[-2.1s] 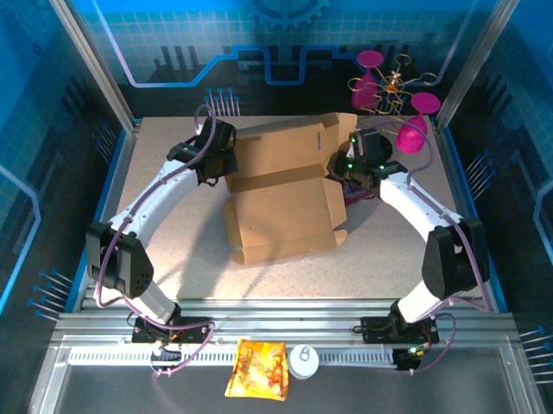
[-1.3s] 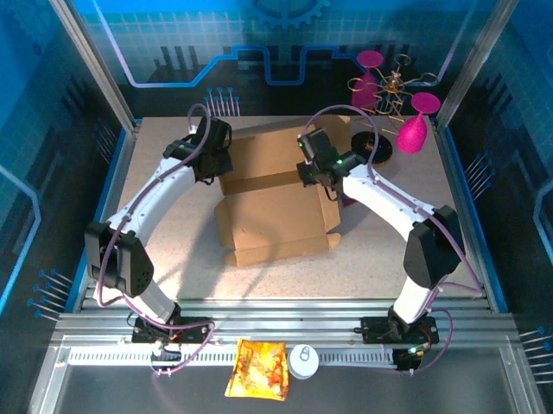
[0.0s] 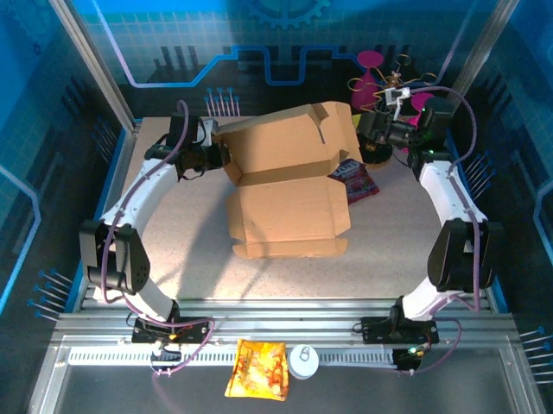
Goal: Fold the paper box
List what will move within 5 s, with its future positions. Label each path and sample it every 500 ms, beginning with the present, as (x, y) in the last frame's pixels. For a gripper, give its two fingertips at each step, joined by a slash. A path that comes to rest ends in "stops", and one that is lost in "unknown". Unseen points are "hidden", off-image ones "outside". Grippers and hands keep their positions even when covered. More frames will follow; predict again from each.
robot's right gripper: (350, 121)/(352, 122) (339, 130)/(341, 131) (336, 134)/(336, 135) (325, 136)/(332, 131) (312, 141)/(323, 135) (310, 137)/(317, 133) (322, 126)/(323, 125) (319, 122)/(323, 120) (322, 120)/(323, 120) (322, 127)/(324, 126) (320, 134)/(321, 133)

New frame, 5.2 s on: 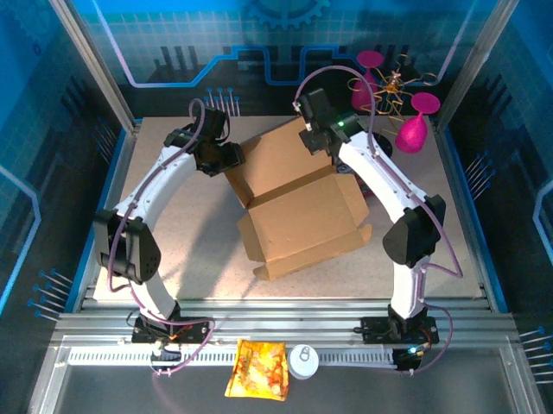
brown cardboard box: (295, 191) (299, 188) (300, 190) (299, 194) (299, 194) (299, 194) (298, 195) (291, 191) (278, 187) (276, 187) (274, 187)
robot's left gripper: (224, 168)/(239, 162) (220, 173)/(238, 167) (219, 173)/(237, 167) (225, 188)/(241, 180) (256, 238)/(267, 226) (266, 245)/(275, 233) (270, 243)/(275, 237) (274, 231)/(274, 231) (268, 223)/(268, 223) (267, 224)/(267, 224) (264, 225)/(264, 225)
robot's right gripper: (319, 135)/(321, 134) (317, 128)/(318, 127) (312, 130)/(314, 129) (293, 131)/(294, 129) (293, 132)/(294, 131) (300, 134)/(301, 132) (300, 135)/(301, 134) (286, 135)/(302, 120) (313, 140)/(335, 137) (338, 197)/(355, 206) (323, 191)/(333, 197)

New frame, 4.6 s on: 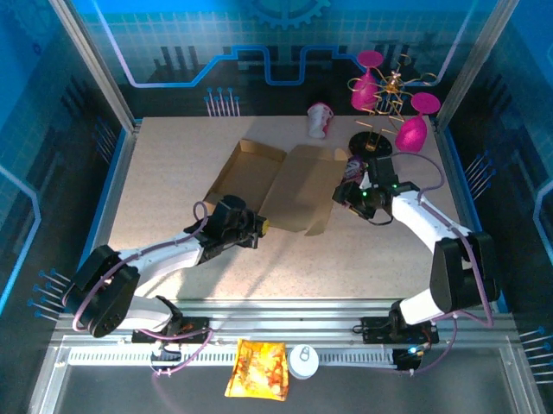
robot's left gripper: (267, 224)/(267, 224) (264, 225)/(264, 225) (265, 224)/(265, 224) (265, 231)/(267, 220) (244, 199)/(248, 180) (200, 195)/(203, 175) (175, 165)/(186, 149) (179, 171)/(191, 167) (191, 175)/(210, 180) (211, 164)/(227, 173) (220, 165)/(223, 167)
robot's right gripper: (335, 199)/(349, 208) (323, 189)/(334, 195) (325, 188)/(338, 197) (323, 192)/(323, 192) (330, 144)/(330, 144) (286, 156)/(286, 156) (279, 157)/(279, 156) stops

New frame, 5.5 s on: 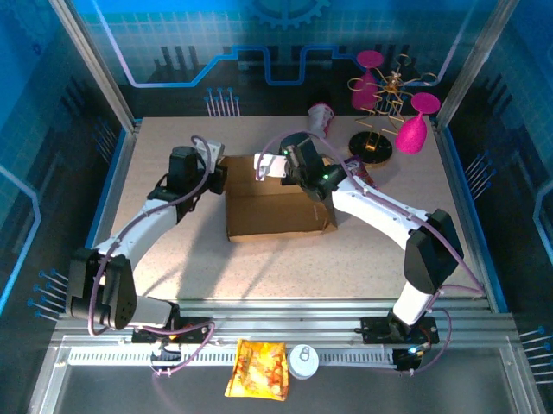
brown cardboard box: (277, 196) (278, 199) (279, 196) (278, 195) (277, 194) (276, 193) (275, 192) (275, 191) (273, 188) (271, 177) (270, 178)
robot's left gripper: (224, 168)/(225, 169) (223, 175)/(223, 175) (222, 176)/(223, 176) (222, 175)/(222, 175) (218, 173)/(218, 173) (209, 177)/(225, 178) (205, 202)/(220, 197) (219, 226)/(233, 220) (235, 230)/(238, 229) (231, 216)/(232, 216) (227, 214)/(228, 214)
robot's right gripper: (282, 156)/(282, 156) (278, 160)/(284, 145) (321, 146)/(341, 128) (327, 164)/(343, 149) (350, 176)/(363, 176) (341, 191)/(352, 195) (337, 190)/(348, 194) (337, 188)/(348, 192) (337, 187)/(348, 191) (340, 176)/(352, 181) (346, 175)/(350, 182)

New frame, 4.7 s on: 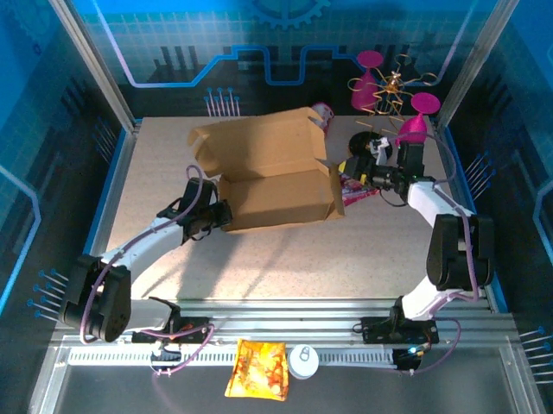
brown cardboard box: (270, 172) (270, 182) (270, 179) (264, 171) (260, 166) (259, 177) (265, 179) (271, 177) (273, 175) (274, 171) (275, 167)
robot's right gripper: (340, 168)/(349, 174) (347, 175)/(348, 183) (333, 175)/(331, 183) (331, 172)/(329, 179) (318, 177)/(320, 180) (312, 180)/(318, 182) (311, 186)/(318, 186) (321, 183)/(321, 183) (318, 180)/(324, 179) (323, 179)/(324, 179) (323, 182)/(323, 182)

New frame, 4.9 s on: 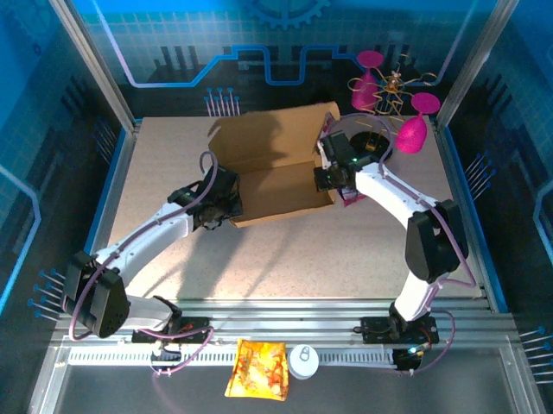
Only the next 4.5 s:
robot's left gripper: (232, 207)/(234, 207) (233, 220)/(235, 220) (232, 219)/(234, 219) (231, 219)/(233, 219) (231, 219)/(232, 219) (231, 217)/(232, 217) (228, 218)/(229, 218) (222, 215)/(223, 215) stops
robot's right gripper: (323, 181)/(324, 180) (320, 197)/(321, 196) (313, 207)/(324, 205) (317, 202)/(326, 201) (320, 204)/(323, 203) (322, 200)/(322, 200) (314, 204)/(324, 200) (311, 184)/(330, 177) (330, 154)/(345, 150) (326, 143)/(328, 142)

